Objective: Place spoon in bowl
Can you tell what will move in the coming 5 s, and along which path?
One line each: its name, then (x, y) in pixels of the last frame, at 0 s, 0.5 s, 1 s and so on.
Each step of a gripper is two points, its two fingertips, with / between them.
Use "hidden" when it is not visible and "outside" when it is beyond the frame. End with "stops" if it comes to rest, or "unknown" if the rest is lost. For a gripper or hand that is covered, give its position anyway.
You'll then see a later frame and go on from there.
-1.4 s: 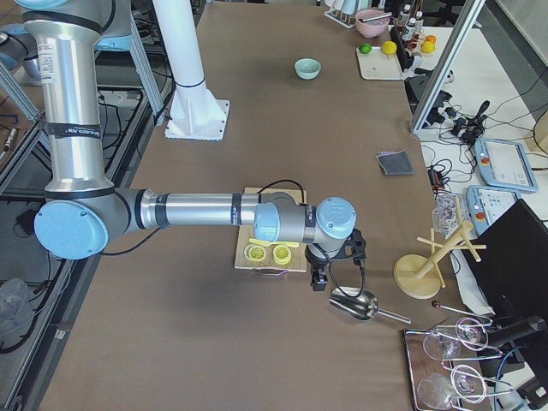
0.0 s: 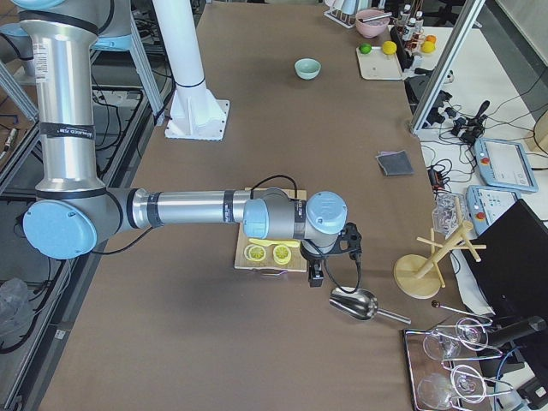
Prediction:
light green bowl: (307, 69) (307, 69) (307, 69) (307, 69) (307, 69) (307, 69) (307, 69) (307, 69) (309, 69) (307, 77) (302, 93)
robot's left gripper: outside/(321, 2) outside/(321, 5) (324, 3)/(321, 10) (321, 22)/(318, 29) (315, 45)/(311, 52) (309, 53)/(304, 60) (309, 57)/(305, 63) (307, 60)/(305, 63) (308, 62)/(308, 62) (312, 67)/(312, 68) (302, 89)/(302, 89)
robot's right gripper: (307, 249)/(312, 279) (305, 241)/(310, 271) (305, 235)/(311, 265) (305, 230)/(312, 258) (308, 224)/(314, 251) (306, 227)/(311, 255) (303, 229)/(308, 256) (302, 229)/(307, 256) (304, 220)/(309, 247) (308, 197)/(308, 222) (295, 199)/(293, 221)

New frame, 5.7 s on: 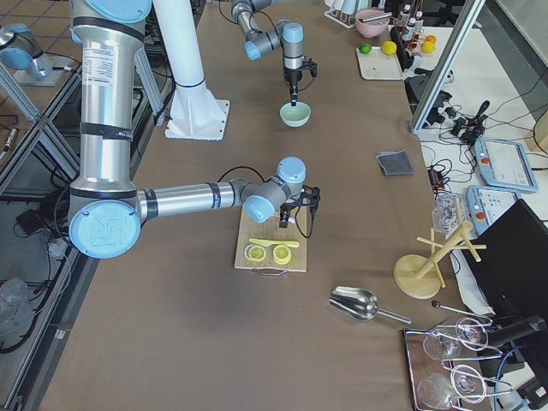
white spoon: (281, 216) (281, 212) (281, 209) (282, 205) (300, 158) (303, 137) (300, 126) (299, 121) stops
robot's left gripper: (294, 105)/(294, 106) (292, 107)/(292, 107) (292, 106)/(292, 108) (295, 98)/(296, 104) (306, 70)/(306, 77) (318, 49)/(316, 57) (321, 46)/(318, 54) (322, 45)/(319, 53) (324, 37)/(321, 45) (324, 20)/(319, 28) (317, 6)/(312, 14)
robot's right gripper: (286, 205)/(283, 224) (284, 210)/(282, 222) (282, 213)/(281, 219) (284, 207)/(283, 211) (305, 158)/(304, 162) (312, 121)/(311, 124) (313, 114)/(310, 119) (314, 108)/(307, 124) (313, 127)/(307, 146) (311, 170)/(309, 192) (309, 223)/(312, 248)

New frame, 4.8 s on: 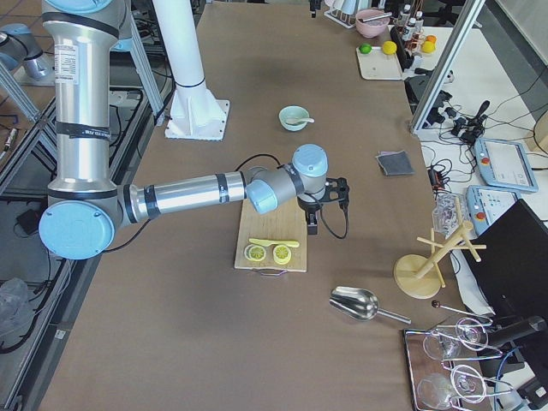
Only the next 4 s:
robot's left gripper: (319, 11)/(314, 18) (315, 4)/(311, 12) outside/(313, 6) outside/(312, 5) outside/(309, 6) stops
robot's right gripper: (310, 205)/(311, 229) (309, 237)/(313, 264) (313, 238)/(317, 266) (320, 237)/(325, 265) (321, 241)/(326, 270) (317, 247)/(322, 276) (312, 251)/(317, 279) stops

